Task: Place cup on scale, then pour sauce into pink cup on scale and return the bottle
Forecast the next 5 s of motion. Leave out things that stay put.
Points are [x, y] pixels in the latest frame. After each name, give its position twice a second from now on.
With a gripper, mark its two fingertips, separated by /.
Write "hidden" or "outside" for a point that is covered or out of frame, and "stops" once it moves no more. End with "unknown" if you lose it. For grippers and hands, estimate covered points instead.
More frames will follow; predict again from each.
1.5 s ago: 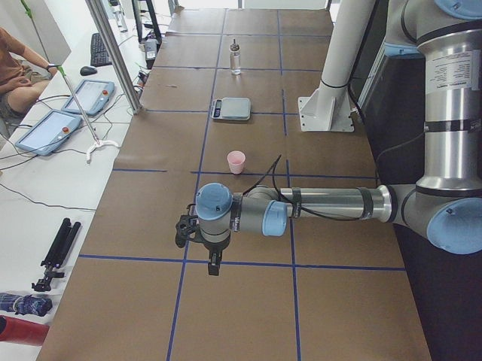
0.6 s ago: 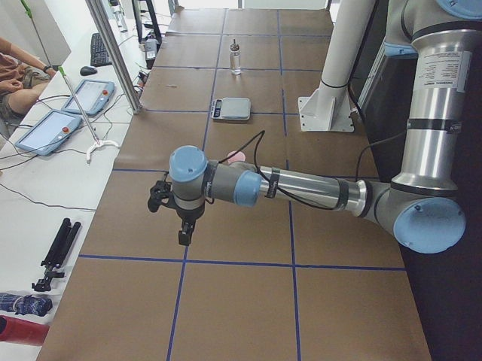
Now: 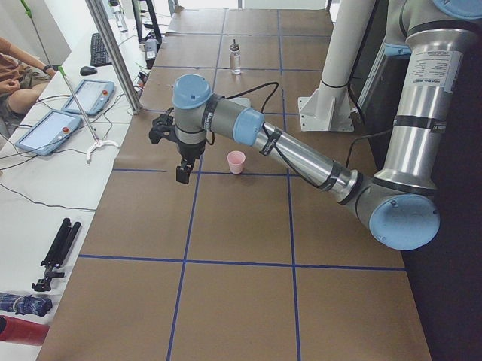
pink cup: [236, 162] [236, 162] [236, 162] [236, 162] [236, 162] [236, 162] [236, 162] [236, 162] [236, 162] [236, 162] [239, 147]
robot's left gripper: [185, 185]/[196, 162] [205, 159]/[213, 139] [218, 151]/[222, 132] [219, 163]/[221, 145] [224, 171]/[226, 154] [230, 171]/[231, 155] [232, 173]/[234, 157] [233, 174]/[235, 159] [234, 174]/[236, 160] [236, 171]/[236, 165] [240, 165]/[240, 164]

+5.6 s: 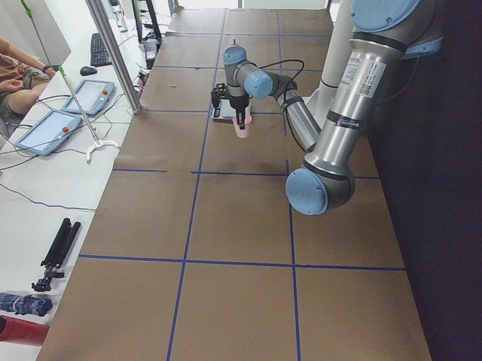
pink cup: [242, 126] [236, 99] [236, 96] [235, 95] [235, 95] [236, 96] stops
robot's left gripper: [243, 131]/[243, 131] [238, 99]/[238, 99] [237, 93]/[237, 92] [236, 95]/[236, 95] [238, 99]/[238, 98] [239, 100]/[239, 99] [238, 99]/[238, 99] [239, 101]/[239, 101] [239, 101]/[239, 100] [237, 102]/[235, 93] [240, 97]/[236, 84]

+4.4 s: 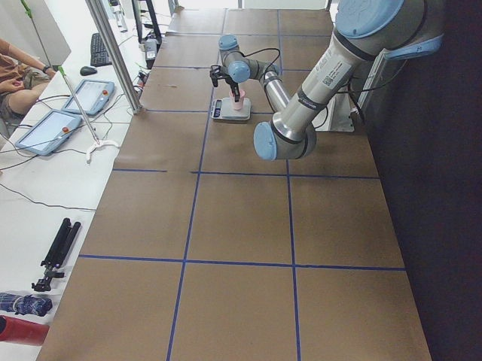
robot's left gripper: [237, 102]/[235, 95] [239, 98]/[235, 84] [244, 96]/[242, 81] [236, 109]/[238, 93] [224, 131]/[230, 116] [202, 166]/[216, 151] [196, 173]/[212, 158] stops
robot's right gripper: [236, 1]/outside [236, 0]/outside outside outside [252, 0]/outside [255, 13]/[255, 8] [257, 26]/[257, 20] [257, 34]/[257, 27] [256, 47]/[257, 39] [254, 54]/[254, 47] [255, 57]/[254, 49]

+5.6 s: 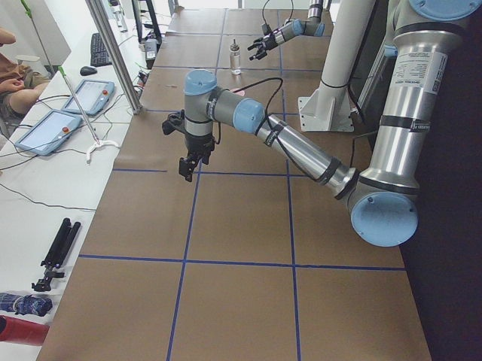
robot's right gripper: [253, 62]/[251, 53] [252, 63]/[250, 54] [249, 63]/[248, 53] [245, 66]/[245, 56] [243, 65]/[242, 56] [241, 66]/[241, 57] [239, 68]/[238, 59] [238, 68]/[237, 58] stops

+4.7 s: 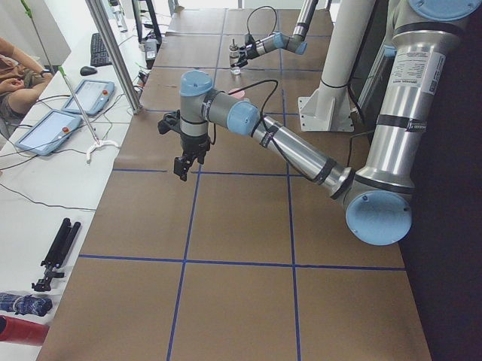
clear glass sauce bottle: [235, 59] [234, 58] [232, 55] [228, 50] [224, 46] [222, 43] [221, 44] [220, 45] [223, 49] [225, 56] [229, 62]
robot's left gripper: [184, 180]/[201, 164] [184, 179]/[201, 164] [184, 179]/[201, 164] [185, 178]/[202, 163] [186, 179]/[202, 164] [186, 180]/[202, 164] [184, 180]/[201, 165] [181, 188]/[197, 172] [180, 197]/[195, 180] [177, 201]/[193, 184] [177, 203]/[193, 186]
robot's right gripper: [235, 69]/[235, 60] [234, 69]/[234, 60] [232, 67]/[232, 60] [227, 61]/[226, 55] [224, 56]/[222, 49] [221, 55]/[218, 45] [219, 55]/[216, 45] [218, 59]/[216, 48] [221, 63]/[218, 51] [224, 69]/[221, 56] [227, 71]/[225, 59]

